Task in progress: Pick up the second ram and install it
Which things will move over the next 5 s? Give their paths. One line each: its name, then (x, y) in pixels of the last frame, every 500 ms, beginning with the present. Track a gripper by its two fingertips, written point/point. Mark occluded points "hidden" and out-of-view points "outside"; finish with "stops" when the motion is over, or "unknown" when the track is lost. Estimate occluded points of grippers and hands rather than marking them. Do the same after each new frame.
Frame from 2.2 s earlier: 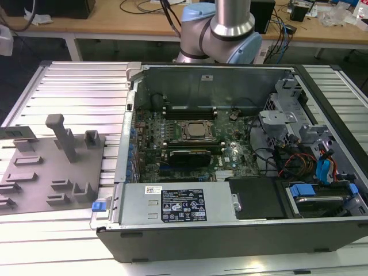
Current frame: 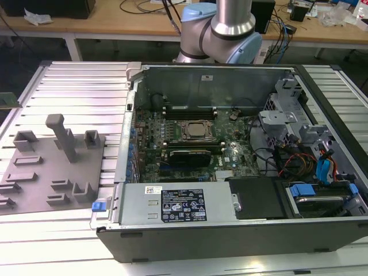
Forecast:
green RAM stick: (3, 101) (3, 98) (3, 95) (3, 93) (6, 93) (16, 93) (31, 93) (45, 93) (58, 93) (75, 93) (95, 93)
robot gripper: outside outside outside outside (2, 97)/(5, 93) (13, 97)/(15, 93) (30, 97)/(32, 93) (44, 97)/(46, 93) (58, 97)/(60, 93) (75, 97)/(76, 93) (95, 97)/(97, 93)

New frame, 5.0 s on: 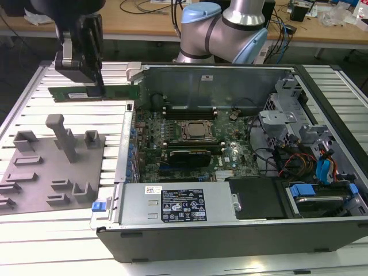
green RAM stick: (95, 93) (106, 94) (118, 95) (130, 96) (141, 97) (152, 97) (163, 98) (176, 100) (193, 104) (205, 107) (214, 110)
robot gripper: (95, 97)/(97, 93) (106, 97)/(107, 93) (118, 98)/(119, 94) (130, 99)/(131, 95) (141, 100)/(142, 96) (152, 101)/(153, 97) (163, 102)/(163, 98) (175, 104)/(176, 100) (194, 108)/(195, 103) (206, 110)/(206, 106) (215, 113)/(215, 109)

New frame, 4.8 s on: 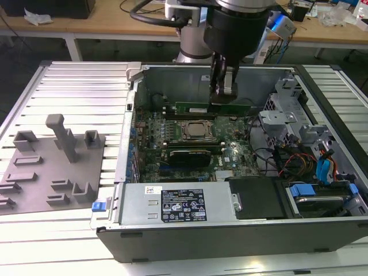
green RAM stick: (213, 109) (216, 111) (220, 113) (223, 115) (223, 115) (223, 115) (223, 116) (221, 119) (220, 121) (217, 123) (213, 125)
robot gripper: (213, 112)/(213, 108) (216, 114)/(216, 110) (219, 116)/(219, 112) (223, 118)/(223, 114) (223, 118)/(223, 114) (223, 118)/(223, 114) (223, 119)/(223, 115) (221, 122)/(221, 118) (220, 124)/(220, 120) (218, 126)/(218, 122) (214, 128)/(214, 124)

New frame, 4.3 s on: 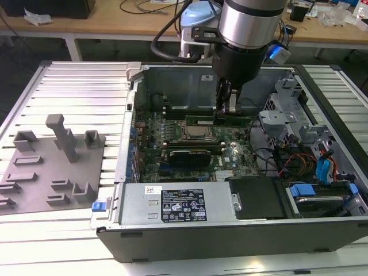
green RAM stick: (219, 122) (215, 124) (211, 127) (207, 129) (203, 132) (201, 134) (199, 137) (197, 139) stops
robot gripper: (219, 125)/(219, 121) (215, 127)/(215, 123) (212, 129)/(212, 126) (208, 132)/(208, 128) (204, 134)/(204, 131) (202, 136)/(202, 133) (199, 138)/(199, 135) (197, 141)/(197, 137) (197, 142)/(197, 139) stops

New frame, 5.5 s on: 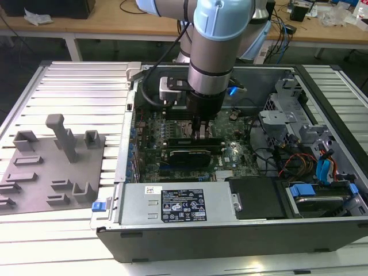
robot gripper: (195, 144)/(195, 140) (195, 144)/(195, 140) (195, 144)/(195, 140) (195, 144)/(195, 140) (195, 144)/(195, 140) (195, 144)/(195, 140) (195, 144)/(195, 141) (195, 145)/(195, 141) (195, 145)/(195, 141) (196, 140)/(196, 136) (197, 134)/(197, 130)

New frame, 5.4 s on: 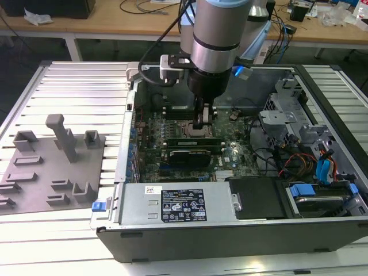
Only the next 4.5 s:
robot gripper: (197, 130)/(197, 126) (205, 133)/(205, 129) (212, 136)/(212, 133) (217, 140)/(217, 137) (217, 141)/(217, 139) (214, 141)/(214, 139) (209, 140)/(209, 137) (196, 139)/(196, 137) (186, 140)/(186, 138) (179, 142)/(179, 140)

